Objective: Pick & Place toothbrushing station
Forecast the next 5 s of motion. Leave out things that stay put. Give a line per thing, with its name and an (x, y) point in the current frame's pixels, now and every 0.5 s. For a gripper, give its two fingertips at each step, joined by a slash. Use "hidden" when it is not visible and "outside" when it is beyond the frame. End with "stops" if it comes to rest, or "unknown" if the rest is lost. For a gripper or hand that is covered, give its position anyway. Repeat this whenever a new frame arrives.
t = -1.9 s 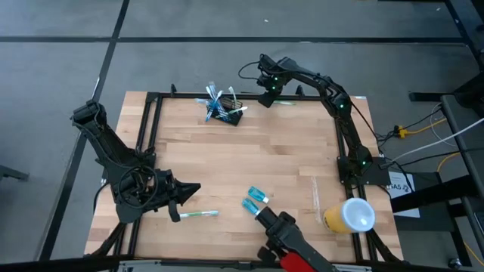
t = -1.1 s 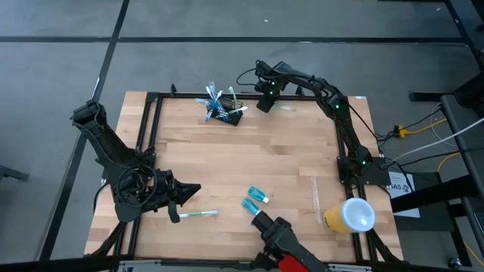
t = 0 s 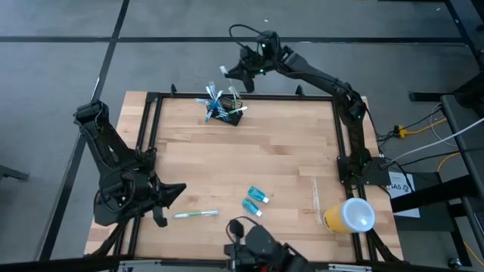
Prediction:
green and white toothbrush: (231, 82) (231, 84) (237, 88) (237, 95) (240, 103) stops
robot's left gripper: (186, 185)/(186, 185) (186, 185)/(186, 185) (185, 185)/(185, 185) (185, 185)/(185, 185) (187, 191)/(187, 191) (188, 195)/(188, 196) (188, 196)/(188, 196) (206, 190)/(206, 191) (206, 213)/(206, 215) (217, 210)/(218, 217) (219, 210)/(219, 211)
robot's right gripper: (227, 76)/(227, 75) (228, 73)/(228, 73) (236, 78)/(236, 77) (235, 85)/(235, 84) (240, 97)/(240, 97) (239, 94)/(241, 91) (243, 99)/(243, 95) (264, 151)/(263, 147) (268, 168)/(267, 163) (270, 177)/(269, 172) (270, 179)/(270, 174)

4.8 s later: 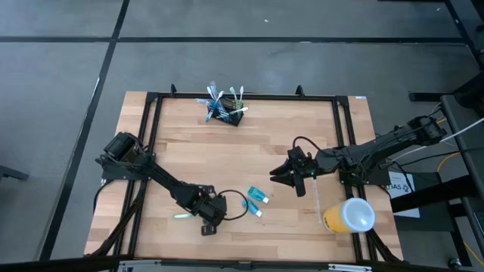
wrapped green toothbrush: (196, 215) hidden hidden (218, 134) (226, 120) (229, 105) (234, 98) (239, 91) (241, 89) (242, 91) (241, 95)
robot's left gripper: (217, 212)/(217, 217) (230, 184)/(230, 184) (201, 111)/(201, 111) (201, 109)/(201, 109) (239, 106)/(239, 106) (237, 79)/(237, 79) (247, 78)/(247, 78) (247, 73)/(247, 73) (244, 67)/(244, 67) (245, 65)/(245, 65) (248, 81)/(248, 82)
robot's right gripper: (270, 179)/(270, 174) (270, 178)/(270, 173) (269, 175)/(269, 170) (269, 174)/(269, 168) (270, 174)/(269, 169) (271, 172)/(271, 167) (271, 162)/(272, 158) (272, 158)/(273, 154) (272, 155)/(274, 151) stops

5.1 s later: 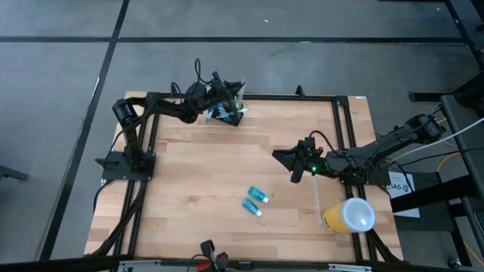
robot's left gripper: (246, 83)/(246, 83) (242, 95)/(242, 95) (240, 95)/(243, 98) (240, 98)/(243, 106) (240, 110)/(243, 117) (247, 108)/(250, 116) (246, 109)/(248, 116) (247, 109)/(247, 110) (250, 109)/(250, 109) (253, 102)/(253, 102) (250, 90)/(250, 91)
robot's right gripper: (272, 154)/(273, 152) (272, 155)/(273, 152) (272, 157)/(273, 155) (274, 162)/(274, 160) (275, 163)/(275, 160) (276, 165)/(277, 162) stops

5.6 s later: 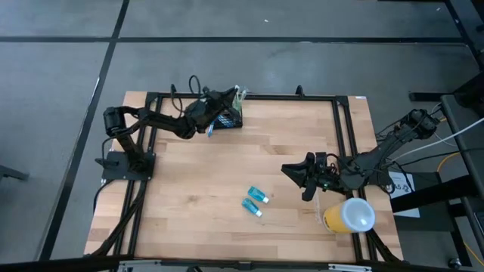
robot's left gripper: (237, 88)/(238, 88) (238, 91)/(239, 92) (235, 88)/(241, 91) (241, 109)/(244, 116) (241, 183)/(241, 190) (264, 194)/(261, 204) (267, 194)/(264, 203) (257, 193)/(253, 201) (258, 188)/(256, 196) (262, 196)/(259, 204) (268, 194)/(265, 202)
robot's right gripper: (282, 169)/(282, 166) (282, 169)/(282, 166) (282, 170)/(282, 167) (284, 171)/(284, 167) (290, 177)/(289, 172) (300, 182)/(299, 177) stops

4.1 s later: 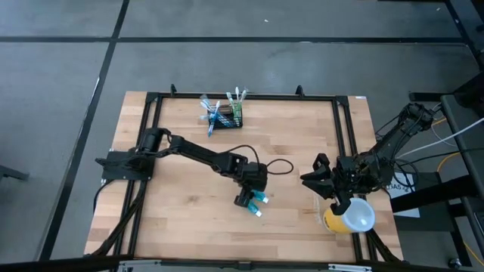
small blue mouthwash bottle: (259, 196) (258, 196) (258, 196) hidden hidden hidden hidden hidden (222, 97) (223, 94) (225, 90)
robot's left gripper: (258, 188)/(256, 196) (264, 197)/(261, 204) (269, 194)/(266, 202) (270, 198)/(267, 205) (268, 198)/(266, 205) (267, 197)/(265, 201) (278, 135)/(280, 140) (234, 82)/(238, 84) (217, 88)/(221, 88) (220, 83)/(225, 84) (223, 81)/(227, 82)
robot's right gripper: (302, 183)/(301, 178) (302, 182)/(301, 177) (304, 180)/(302, 176) (304, 180)/(302, 175) (304, 179)/(302, 175) (304, 179)/(302, 174) (307, 180)/(305, 176) (309, 178)/(308, 173) (309, 175)/(307, 170) stops

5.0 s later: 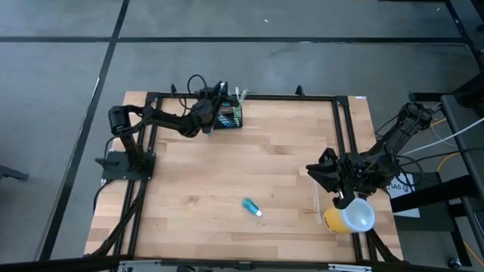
small blue mouthwash bottle: (225, 90) (227, 94) (229, 97) (227, 99) (225, 99) (225, 101) (225, 110) hidden (224, 112) stops
robot's left gripper: (223, 81)/(227, 82) (227, 87)/(231, 88) (230, 89)/(234, 90) (227, 89)/(232, 90) (225, 88)/(230, 89) (225, 88)/(231, 89) (225, 85)/(232, 87) (224, 87)/(231, 89) (231, 148)/(235, 155) (238, 197)/(238, 203) (250, 206)/(247, 213)
robot's right gripper: (308, 172)/(307, 168) (308, 172)/(306, 167) (308, 172)/(306, 167) (308, 172)/(306, 167) (308, 172)/(306, 168) (308, 172)/(306, 167) (308, 172)/(306, 168) (308, 172)/(306, 168) (310, 177)/(308, 172) (307, 183)/(305, 179) (308, 185)/(306, 180)

